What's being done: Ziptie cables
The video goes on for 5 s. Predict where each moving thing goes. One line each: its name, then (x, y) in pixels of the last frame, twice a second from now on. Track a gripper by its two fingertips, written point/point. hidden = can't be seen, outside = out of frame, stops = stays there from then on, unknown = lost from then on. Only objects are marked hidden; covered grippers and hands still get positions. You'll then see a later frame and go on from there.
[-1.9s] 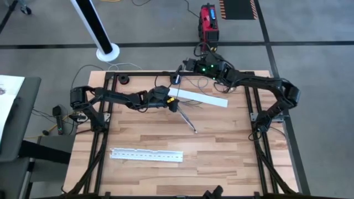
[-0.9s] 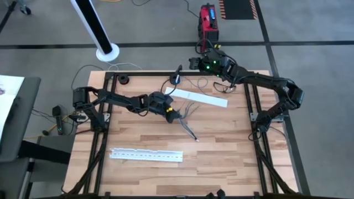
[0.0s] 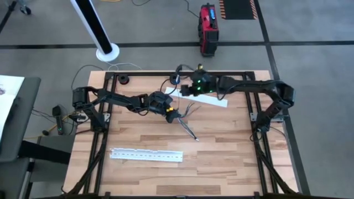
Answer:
right gripper: (180, 93)/(180, 87) (177, 99)/(177, 92) (177, 101)/(177, 95) (177, 102)/(177, 96) (176, 102)/(176, 98) (174, 102)/(174, 98) (173, 99)/(173, 97) (174, 98)/(173, 95) (174, 99)/(173, 95) (174, 103)/(173, 100) (175, 103)/(173, 101)

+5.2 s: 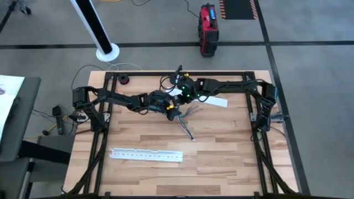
multicolored wire bundle: (185, 119) (186, 121) (185, 122) (183, 127) (182, 124) (182, 121) (180, 119) (178, 118) stops
black zip tie: (179, 101) (179, 102) (178, 105) (177, 109) (176, 106) (175, 103) (175, 102) (174, 101) (170, 103) (166, 105) (162, 107)
left gripper: (180, 116)/(181, 114) (180, 117)/(182, 116) (180, 120)/(181, 118) (179, 124)/(181, 122) (180, 119)/(183, 118) (181, 117)/(183, 115) (180, 117)/(182, 115) (179, 117)/(182, 115) (176, 120)/(180, 118) (167, 117)/(172, 114) (158, 112)/(163, 109)
right gripper: (175, 103)/(174, 101) (175, 104)/(174, 102) (175, 106)/(173, 104) (177, 108)/(175, 107) (179, 110)/(177, 108) (179, 109)/(178, 107) (178, 105)/(176, 103) (179, 101)/(176, 98) (187, 100)/(183, 97) (185, 104)/(180, 101) (179, 109)/(174, 106)

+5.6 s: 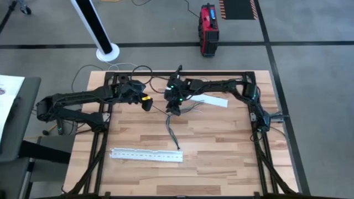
multicolored wire bundle: (175, 118) (175, 118) (175, 118) (175, 118) (175, 119) (172, 105) (171, 85) (169, 90) (168, 86) stops
black zip tie: (158, 109) (158, 109) (156, 112) (156, 112) (156, 112) (156, 92) (156, 59) (154, 54) (157, 51) stops
left gripper: (147, 106)/(152, 103) (148, 108)/(152, 105) (148, 108)/(152, 105) (148, 108)/(152, 105) (148, 108)/(152, 105) (149, 107)/(153, 103) (156, 98)/(158, 92) (164, 85)/(160, 80) (164, 85)/(160, 79) (164, 83)/(159, 78) (164, 81)/(159, 76)
right gripper: (173, 114)/(166, 112) (172, 117)/(166, 114) (170, 118)/(164, 115) (170, 118)/(165, 116) (169, 117)/(166, 116) (166, 100)/(164, 98) (167, 79)/(164, 78) (164, 80)/(162, 78) (165, 78)/(163, 76) stops

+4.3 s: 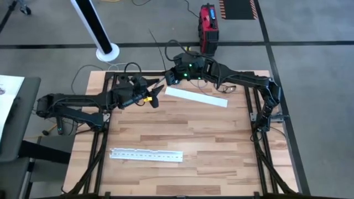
multicolored wire bundle: (168, 83) (168, 85) (164, 85) (159, 88) (159, 90) (159, 92) (158, 92) (157, 92) (159, 95) (170, 106) (183, 120)
black zip tie: (159, 49) (161, 51) (156, 55) (152, 60) (152, 62) (152, 65) (156, 66) (159, 66) (160, 71) (162, 88) (173, 105)
left gripper: (164, 85)/(160, 79) (164, 80)/(159, 76) (163, 82)/(158, 76) (161, 84)/(157, 77) (160, 85)/(157, 81) (158, 86)/(156, 84) (158, 88)/(156, 85) (158, 90)/(156, 87) (156, 93)/(154, 90) (149, 98)/(148, 95) (133, 98)/(132, 95)
right gripper: (165, 77)/(164, 75) (164, 76)/(162, 74) (161, 78)/(159, 76) (157, 81)/(155, 79) (156, 82)/(154, 80) (155, 83)/(153, 81) (156, 83)/(155, 81) (157, 82)/(156, 80) (158, 86)/(157, 84) (164, 104)/(163, 103) (174, 119)/(171, 118)

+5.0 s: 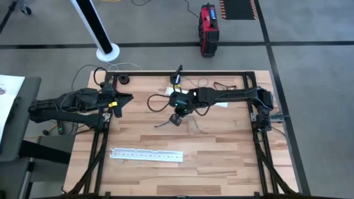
multicolored wire bundle: (183, 120) (190, 125) (191, 126) (192, 127) (193, 128) (194, 128) (195, 128) (195, 128) (195, 129) (193, 132) (190, 140)
black zip tie: (173, 105) (183, 115) (182, 118) (182, 120) (183, 121) (185, 121) (187, 122) (187, 122) (189, 123) (192, 121) (187, 126)
left gripper: (133, 98)/(132, 95) (146, 108)/(145, 105) (153, 115)/(156, 112) (159, 121)/(165, 118) (163, 124)/(168, 119) (165, 124)/(169, 120) (167, 123)/(169, 120) (167, 122)/(169, 121) (167, 126)/(168, 124) (165, 137)/(167, 135) (163, 153)/(166, 151)
right gripper: (174, 119)/(171, 118) (188, 123)/(180, 120) (202, 106)/(195, 103) (214, 94)/(207, 90) (214, 100)/(207, 98) (214, 102)/(207, 100) (214, 103)/(207, 100) (214, 103)/(207, 101) (214, 103)/(207, 100) (213, 102)/(205, 99) (211, 106)/(204, 102)

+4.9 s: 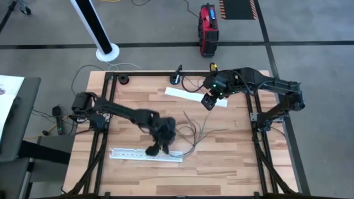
multicolored wire bundle: (191, 140) (184, 139) (171, 141) (162, 143) (154, 145) (152, 146) stops
black zip tie: (191, 125) (169, 127) (164, 126) (158, 136) (151, 143) (148, 144) (147, 146) stops
white slotted cable duct: (146, 155) (139, 154) (139, 154) (140, 151) (140, 148) stops
left gripper: (166, 154)/(169, 153) (152, 148)/(154, 146) (139, 151)/(142, 149) (126, 151)/(127, 149) (114, 150)/(116, 148) (112, 150)/(113, 148) stops
right gripper: (211, 103)/(204, 99) (211, 117)/(204, 114) (198, 133)/(191, 130) (192, 136)/(185, 133) (187, 138)/(180, 135) (187, 137)/(180, 134) (186, 137)/(179, 135) (183, 138)/(177, 136) (181, 138)/(174, 137) (180, 140)/(174, 139) (183, 144)/(176, 143)

